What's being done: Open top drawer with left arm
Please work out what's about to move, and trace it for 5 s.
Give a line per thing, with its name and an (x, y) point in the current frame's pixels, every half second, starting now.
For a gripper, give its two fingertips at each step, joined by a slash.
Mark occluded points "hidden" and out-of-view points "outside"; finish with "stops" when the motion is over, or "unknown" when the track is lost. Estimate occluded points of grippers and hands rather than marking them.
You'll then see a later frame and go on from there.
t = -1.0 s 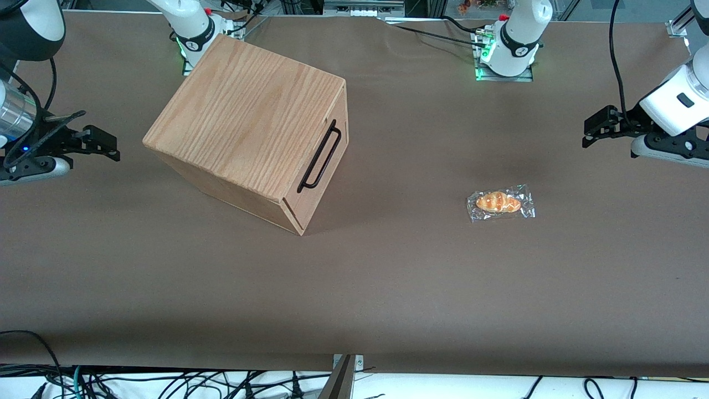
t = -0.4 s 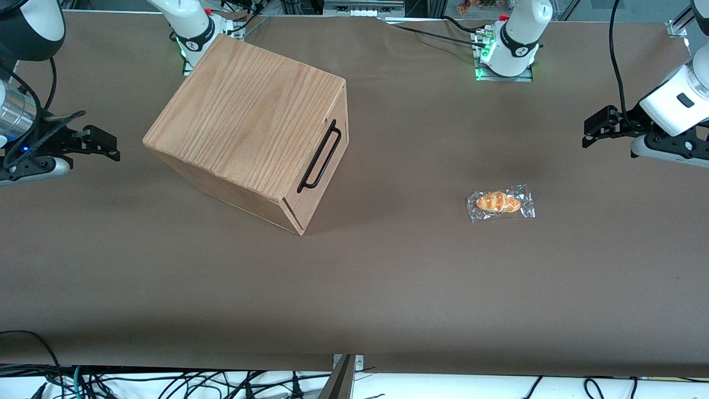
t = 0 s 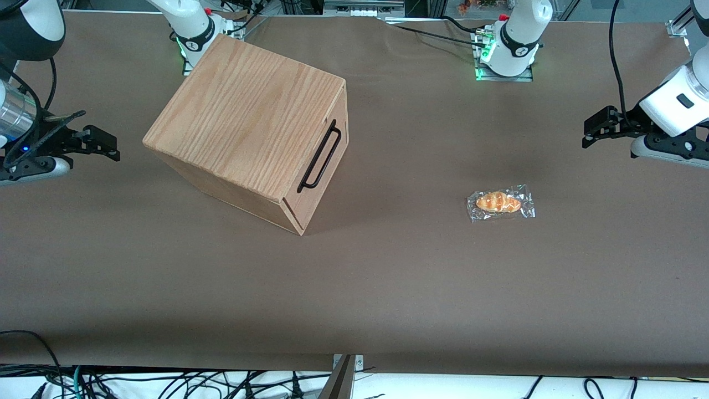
wooden drawer with black handle: (269, 133) (269, 133) (269, 133) (269, 133) (269, 133) (269, 133) (269, 133) (269, 133) (269, 133) (269, 133) (285, 140)
gripper: (586, 144)/(631, 152) (586, 144)/(631, 152) (586, 144)/(631, 152) (584, 144)/(630, 153) (535, 152)/(571, 161) (432, 151)/(463, 165) (345, 145)/(375, 159) (324, 147)/(354, 160) (322, 149)/(351, 162) (325, 154)/(354, 166) (337, 166)/(366, 178)

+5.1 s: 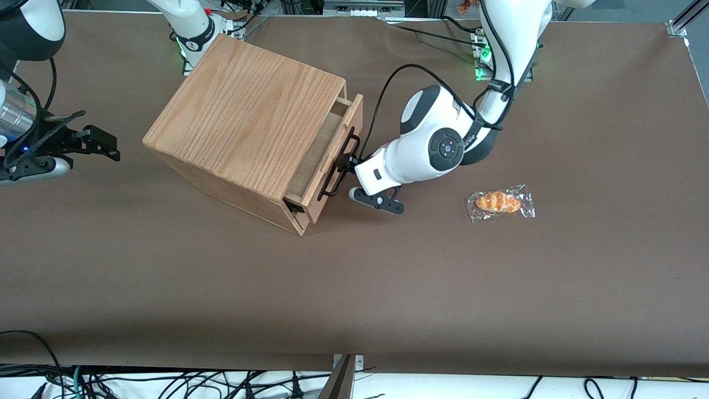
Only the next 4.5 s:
wooden drawer with black handle: (288, 141) (315, 152) (318, 154) stops
gripper: (340, 169)/(369, 180) (362, 191)/(393, 200) (368, 194)/(399, 203) (373, 189)/(405, 197) (406, 206)/(437, 207) (497, 234)/(530, 229) (557, 223)/(594, 228) (590, 157)/(634, 166) (597, 131)/(643, 140) (595, 126)/(640, 135)

